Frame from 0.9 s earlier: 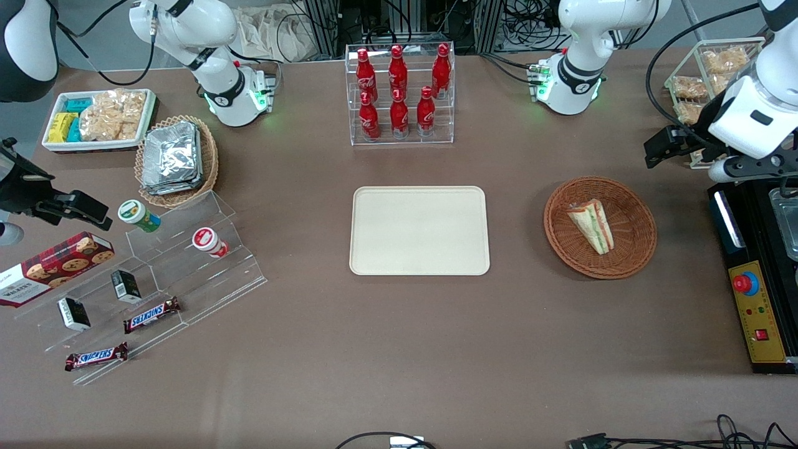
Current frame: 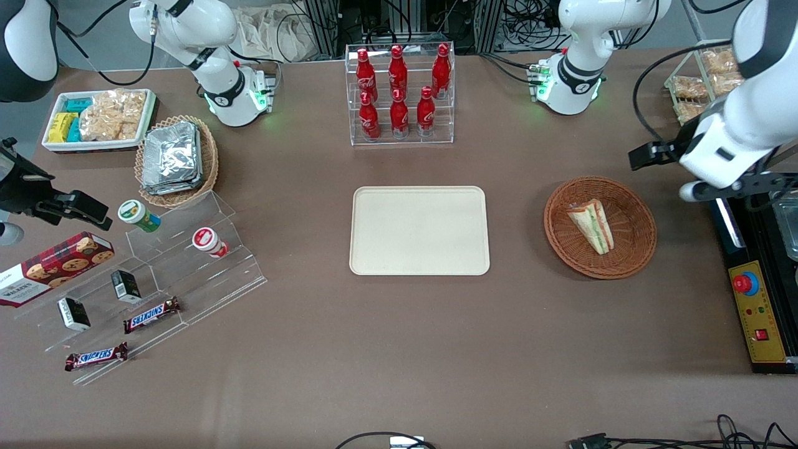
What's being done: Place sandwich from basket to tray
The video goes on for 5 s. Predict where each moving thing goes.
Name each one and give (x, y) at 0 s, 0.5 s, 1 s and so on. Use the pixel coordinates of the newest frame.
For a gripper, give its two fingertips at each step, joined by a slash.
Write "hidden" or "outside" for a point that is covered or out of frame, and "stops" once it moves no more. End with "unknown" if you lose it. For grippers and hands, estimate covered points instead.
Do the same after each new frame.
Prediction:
wrapped triangular sandwich: (592, 226) (592, 226) (592, 226) (592, 226) (592, 226) (592, 226) (597, 220) (648, 183) (608, 172) (518, 176) (476, 193)
gripper: (634, 165)/(682, 158) (600, 175)/(637, 163) (588, 207)/(615, 187) (574, 219)/(599, 199) (574, 221)/(598, 203) (580, 217)/(591, 209) (589, 210)/(595, 206) (639, 166)/(648, 162) (637, 142)/(647, 139) (511, 139)/(521, 139) (473, 155)/(482, 155)

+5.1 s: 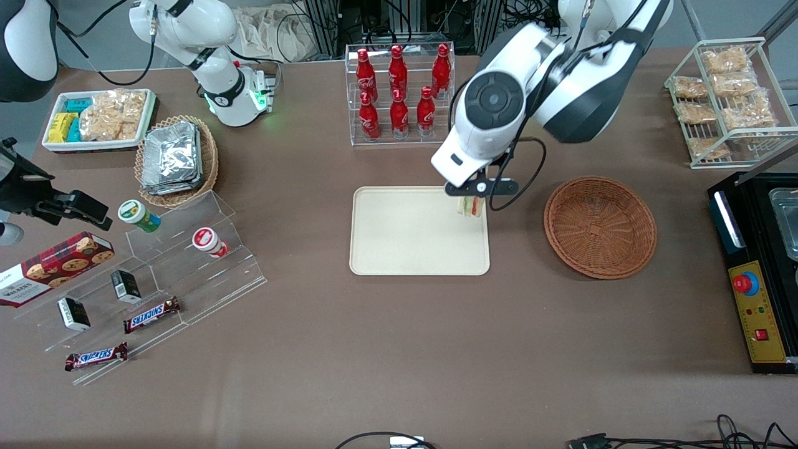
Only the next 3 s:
wrapped triangular sandwich: (470, 197) (464, 222) (469, 234) stops
gripper: (470, 163)/(478, 163) (455, 198)/(463, 197) (465, 219)/(472, 218) (463, 222)/(472, 220) (455, 227)/(486, 220) (483, 210)/(523, 199) (550, 179)/(596, 167)

